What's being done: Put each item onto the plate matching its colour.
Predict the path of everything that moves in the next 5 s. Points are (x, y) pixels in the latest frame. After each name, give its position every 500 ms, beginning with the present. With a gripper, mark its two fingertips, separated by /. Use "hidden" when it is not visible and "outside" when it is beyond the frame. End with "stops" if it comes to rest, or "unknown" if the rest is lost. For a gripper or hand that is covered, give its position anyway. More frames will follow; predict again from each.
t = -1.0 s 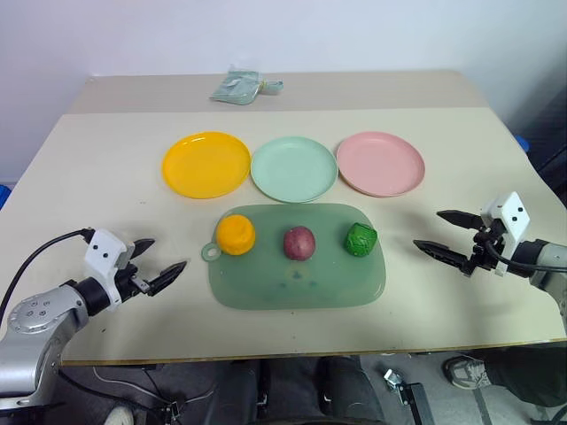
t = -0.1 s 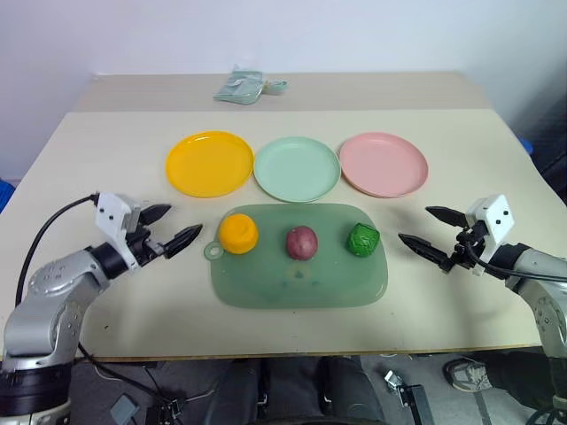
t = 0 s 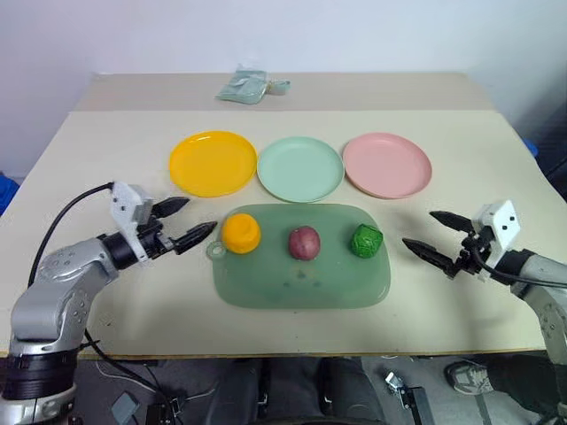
orange fruit: (238, 234) (227, 197) (200, 147) (179, 139) (246, 252) (240, 223) (235, 185) (224, 151) (224, 135) stops
dark red round fruit: (303, 243) (303, 243) (303, 243) (303, 243) (303, 243) (303, 243) (303, 243) (306, 241) (302, 240) (309, 209) (345, 197)
small green cabbage: (365, 241) (365, 241) (365, 241) (365, 241) (365, 241) hidden hidden hidden hidden (365, 241) (356, 224)
left gripper: (190, 198)/(218, 222) (197, 176)/(226, 199) (186, 142)/(215, 156) (166, 135)/(198, 150) (238, 227)/(253, 266) (229, 206)/(246, 234) (218, 176)/(239, 194) (191, 139)/(221, 152) (227, 215)/(243, 251) (237, 230)/(252, 268) (241, 230)/(258, 267)
right gripper: (429, 212)/(401, 239) (416, 220)/(391, 251) (397, 220)/(376, 254) (362, 204)/(340, 240) (310, 223)/(293, 259) (314, 212)/(295, 249) (317, 200)/(298, 238) (318, 197)/(298, 235) (315, 212)/(299, 251) (317, 195)/(301, 219) (329, 191)/(311, 214)

